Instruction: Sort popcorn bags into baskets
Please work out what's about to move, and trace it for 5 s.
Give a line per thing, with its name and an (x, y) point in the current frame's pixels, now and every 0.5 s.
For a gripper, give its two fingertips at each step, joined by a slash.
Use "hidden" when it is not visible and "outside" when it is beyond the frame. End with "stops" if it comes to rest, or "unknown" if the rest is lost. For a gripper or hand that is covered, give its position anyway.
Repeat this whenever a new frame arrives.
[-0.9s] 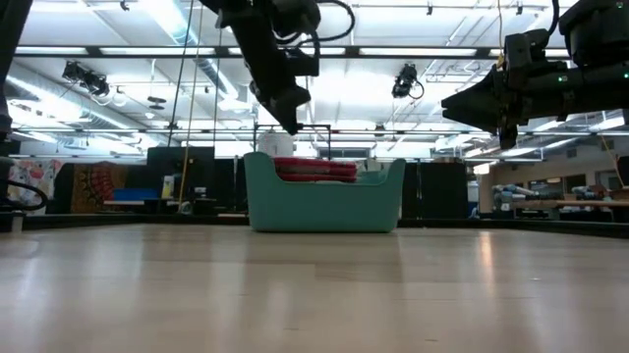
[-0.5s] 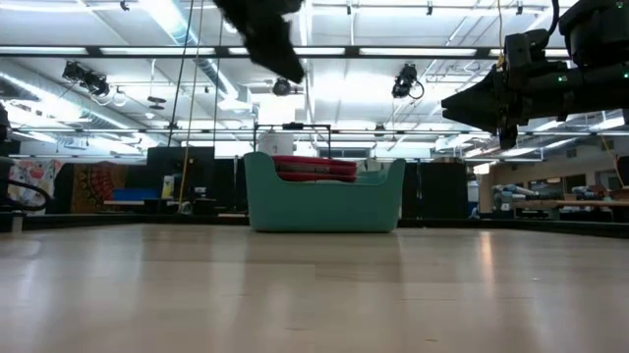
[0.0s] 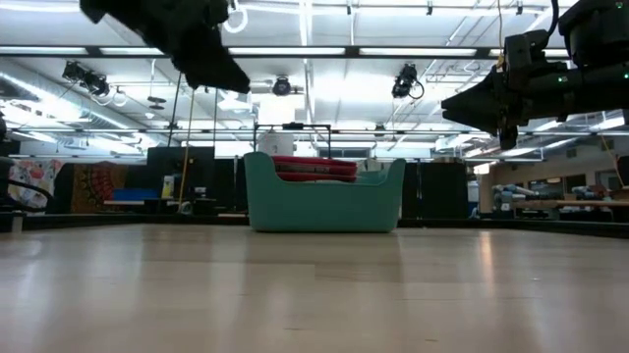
robot's left gripper: (250, 93)/(251, 88) (233, 85)/(233, 78) (211, 113)/(208, 106) (188, 120)/(185, 114) (180, 111)/(177, 106) (178, 95)/(174, 89) (176, 79)/(170, 70) stops
robot's right gripper: (445, 106)/(446, 114) (446, 106)/(447, 114) (485, 25)/(481, 39) outside/(513, 5) outside/(511, 8) (481, 94)/(480, 103) stops

